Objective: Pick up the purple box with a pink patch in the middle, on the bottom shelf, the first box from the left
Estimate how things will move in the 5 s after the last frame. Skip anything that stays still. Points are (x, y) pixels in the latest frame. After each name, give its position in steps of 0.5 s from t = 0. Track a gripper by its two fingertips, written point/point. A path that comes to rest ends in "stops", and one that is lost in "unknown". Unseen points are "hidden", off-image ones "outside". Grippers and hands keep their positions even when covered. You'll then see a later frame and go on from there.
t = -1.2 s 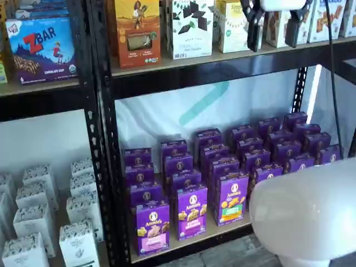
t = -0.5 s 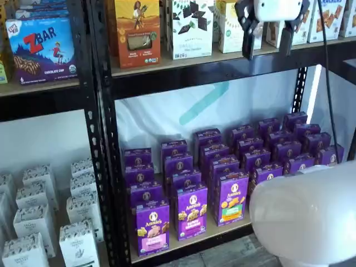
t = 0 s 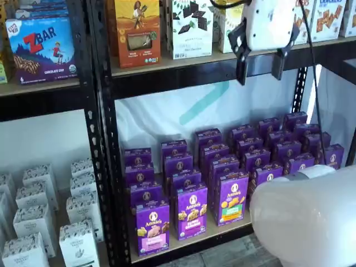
robot gripper: (242, 84)/(278, 79) (233, 103)/(268, 98) (225, 120)/(258, 115) (216, 134)/(248, 129) (208, 147)/(239, 142) (202, 162)/(232, 156) (196, 176)/(226, 170) (191, 186)/(219, 180) (185, 196)/(213, 191) (178, 204)/(207, 198) (173, 205)/(201, 198)

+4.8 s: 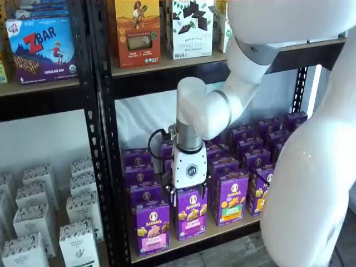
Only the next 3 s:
robot gripper: (174, 206)/(202, 199) (172, 203)/(199, 197) (171, 201)/(197, 195) (169, 202)/(194, 196) (164, 202)/(188, 196) (159, 199)/(182, 194) (156, 199)/(179, 193)

